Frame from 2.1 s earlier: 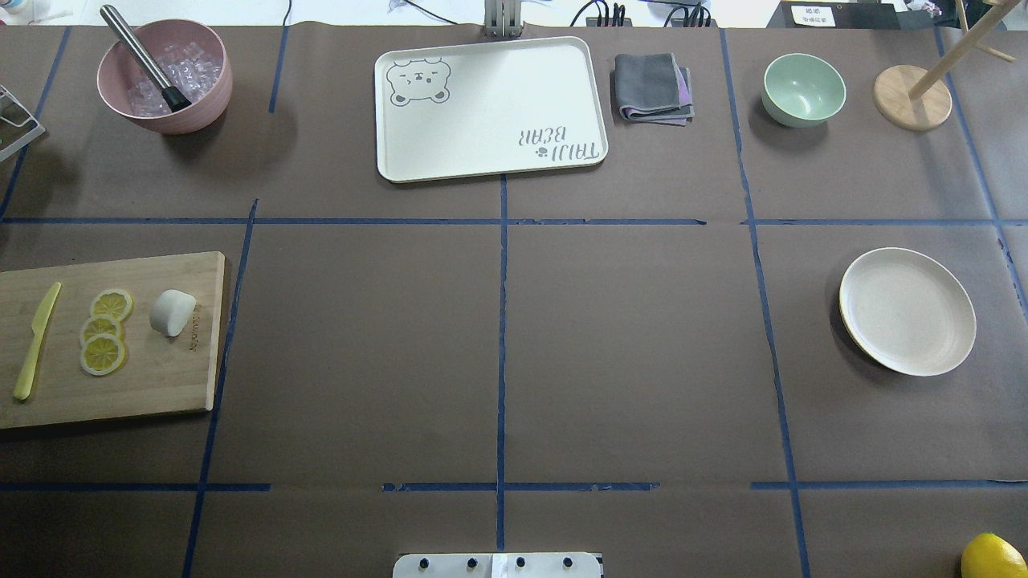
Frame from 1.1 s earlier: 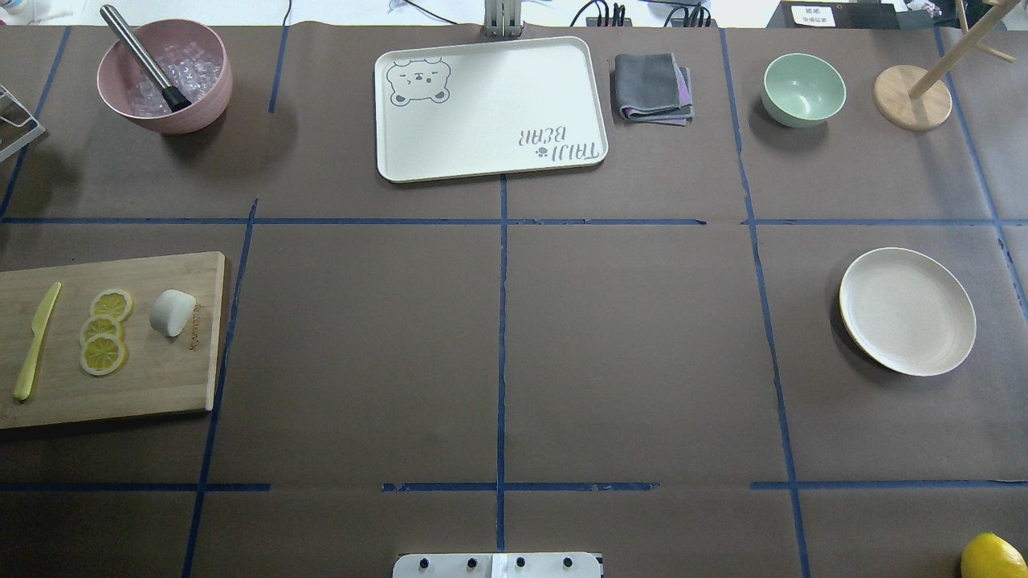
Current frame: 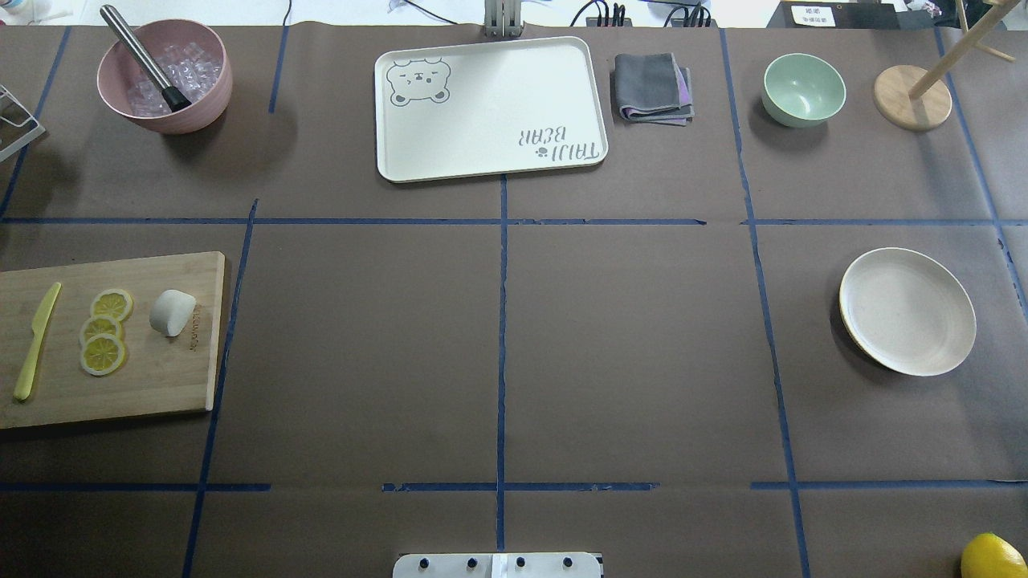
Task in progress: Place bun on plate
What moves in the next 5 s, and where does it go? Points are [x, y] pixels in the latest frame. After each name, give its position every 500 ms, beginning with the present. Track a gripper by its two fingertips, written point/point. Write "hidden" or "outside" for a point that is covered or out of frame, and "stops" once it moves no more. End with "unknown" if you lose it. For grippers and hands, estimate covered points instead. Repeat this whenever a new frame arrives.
round cream plate: [908, 311] [908, 311] [908, 311] [908, 311] [907, 307] [907, 296] [906, 284] [865, 256] [733, 214] [584, 253] [496, 284]
robot's right gripper: outside [980, 278]/outside [967, 310]/[1026, 312] [954, 323]/[1013, 323] [949, 322]/[1001, 322] [959, 321]/[971, 321] [961, 308]/[964, 308] [950, 254]/[952, 255] [797, 221]/[800, 222] [629, 268]/[632, 268] [561, 294]/[563, 295]

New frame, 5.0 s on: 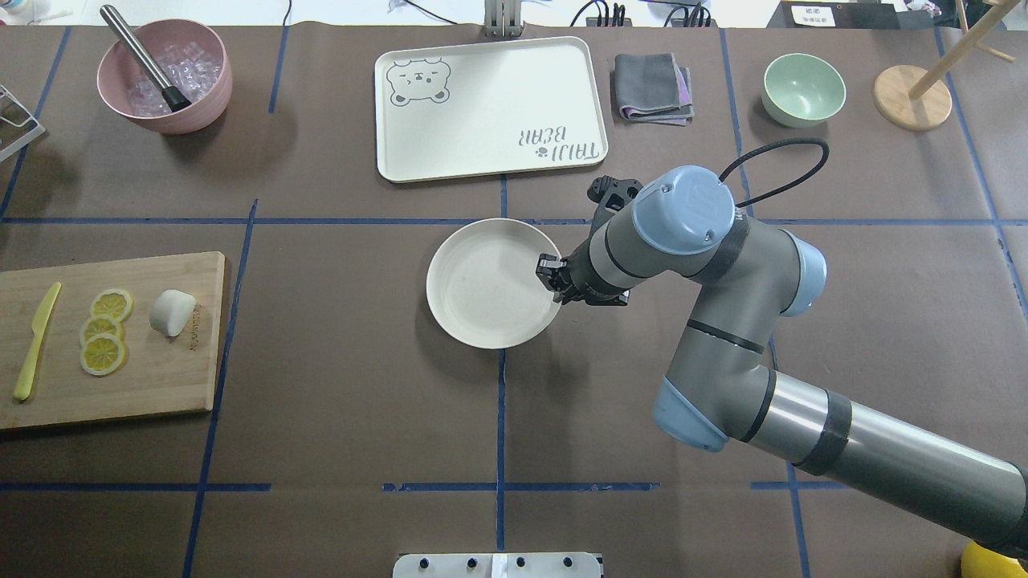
robot's left gripper: outside outside outside outside outside [43, 280]/[115, 280] [119, 296]/[182, 294] [134, 307]/[197, 307] [144, 308]/[205, 308] [149, 309]/[201, 309] [159, 311]/[191, 311]
robot's right gripper: [560, 294]/[563, 295] [559, 306]/[562, 307] [552, 299]/[573, 306] [555, 256]/[611, 279] [627, 222]/[688, 236] [728, 182]/[798, 179] [839, 154]/[910, 146] [909, 146]/[983, 133] stops

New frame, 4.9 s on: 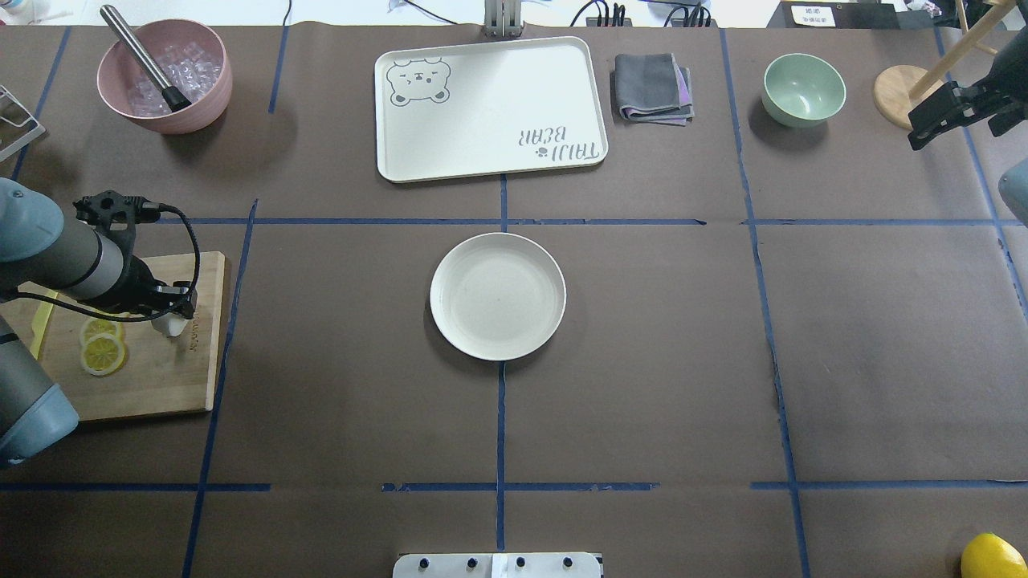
white bun: [172, 311] [175, 313] [189, 301] [233, 276] [318, 261] [422, 262] [471, 279] [495, 301] [499, 311] stops
robot's left gripper: [158, 311]/[193, 311] [164, 311]/[186, 311] [174, 303]/[191, 303] [219, 270]/[237, 270] [307, 253]/[326, 251] [419, 256]/[437, 253] [467, 285]/[484, 281] [487, 300]/[503, 297] [489, 308]/[508, 304] [477, 308]/[523, 301] [468, 295]/[528, 285]
robot's right gripper: [915, 144]/[989, 131] [915, 143]/[989, 130] [917, 144]/[992, 131] [923, 148]/[999, 136] [969, 159]/outside outside outside outside stops

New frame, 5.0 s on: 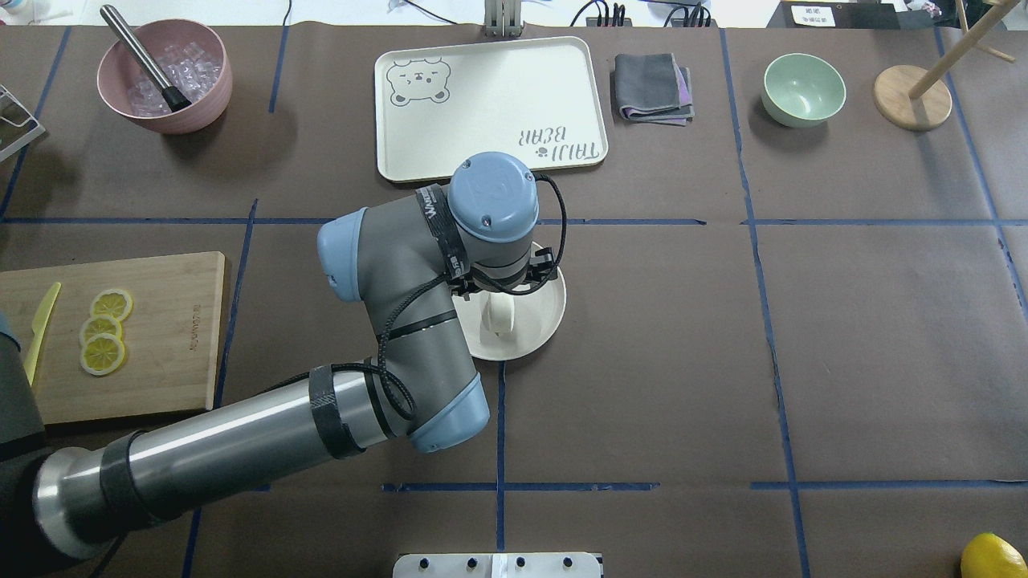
robot's left gripper: [467, 294]/[527, 285] [369, 250]/[435, 249] [206, 185]/[276, 195] outside/[69, 156] outside outside outside outside outside stops

